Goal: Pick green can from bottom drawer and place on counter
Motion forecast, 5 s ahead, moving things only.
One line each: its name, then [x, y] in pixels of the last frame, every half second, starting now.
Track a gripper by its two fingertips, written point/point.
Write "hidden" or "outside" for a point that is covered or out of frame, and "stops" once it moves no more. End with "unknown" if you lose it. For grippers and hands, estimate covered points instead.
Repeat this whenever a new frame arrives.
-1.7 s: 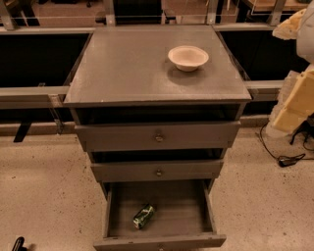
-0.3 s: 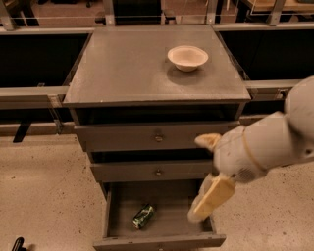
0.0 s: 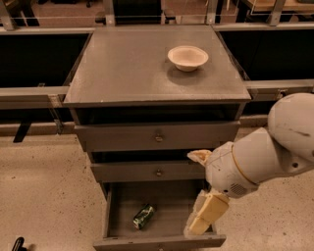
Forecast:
robot gripper: [188, 155]/[189, 235] [171, 167]/[177, 242] [161, 174]/[170, 243] [156, 177]/[165, 241] [150, 180]/[160, 239] [146, 180]/[155, 238] [142, 179]/[150, 238] [141, 179]/[148, 236] [143, 184]/[153, 238] [143, 189]/[157, 240] [140, 190]/[156, 241]

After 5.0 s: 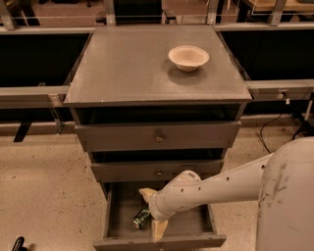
robot gripper: [140, 190]/[156, 241] [140, 191]/[156, 241] [140, 193]/[156, 240] [140, 193]/[157, 239] [135, 196]/[158, 238] [133, 198]/[159, 238] [136, 198]/[161, 238] [137, 198]/[162, 238] [139, 198]/[162, 237] [141, 198]/[162, 237] [140, 198]/[160, 236]

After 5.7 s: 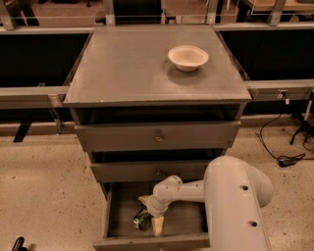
green can: [144, 216] [144, 216] [144, 216] [144, 216] [144, 216] [144, 216] [144, 217] [145, 219] [146, 221] [157, 215] [170, 207]
robot gripper: [139, 198]/[157, 235] [138, 198]/[156, 234] [137, 198]/[155, 233] [136, 198]/[154, 232] [132, 200]/[152, 231] [132, 205]/[149, 232] [133, 209]/[148, 232] [135, 213]/[147, 233] [137, 217]/[146, 234] [149, 209]/[154, 227] [163, 200]/[164, 218]

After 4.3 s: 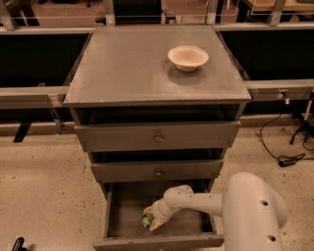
green can: [153, 218] [165, 210] [172, 203] [174, 197] [177, 191] [176, 189] [172, 182] [166, 173] [161, 165] [162, 159] [164, 156]
robot gripper: [144, 212]/[151, 230] [158, 203]/[161, 221] [165, 195]/[166, 213] [167, 189]/[168, 207] [169, 182]/[170, 200] [168, 180]/[170, 197] [164, 173]/[167, 192] [159, 165]/[164, 185] [153, 156]/[160, 177] [153, 152]/[161, 173] [155, 150]/[163, 171]

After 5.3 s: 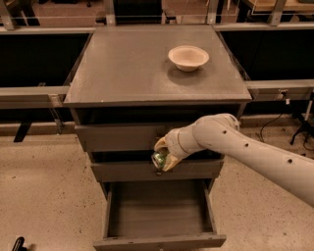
green can: [164, 156] [162, 150] [160, 145] [160, 134] [160, 123] [161, 116] [160, 112] [157, 106] [161, 102] [168, 100] [175, 97]
robot gripper: [155, 149]/[164, 171] [152, 141]/[161, 163] [150, 136]/[158, 159] [149, 125]/[158, 148] [149, 113]/[158, 137] [148, 105]/[156, 131] [146, 96]/[154, 124] [142, 89]/[149, 118] [146, 87]/[151, 115] [154, 85]/[157, 113] [161, 81]/[162, 107]

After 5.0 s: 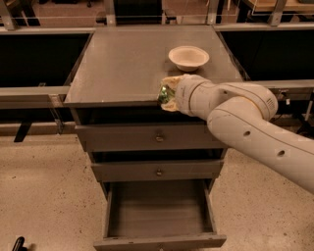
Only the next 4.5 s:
green can: [175, 97] [176, 85] [172, 68] [177, 71] [180, 72] [182, 73] stops
white bowl: [188, 58] [193, 56] [200, 51] [199, 58] [199, 58] [199, 58] [199, 58] hidden hidden hidden
robot gripper: [161, 81]/[162, 107] [159, 78]/[160, 98] [151, 81]/[153, 87] [152, 75]/[153, 81] [155, 66]/[156, 72] [159, 57]/[160, 71] [158, 43]/[162, 83] [164, 30]/[166, 86] [167, 29]/[167, 76] [169, 32]/[166, 64]

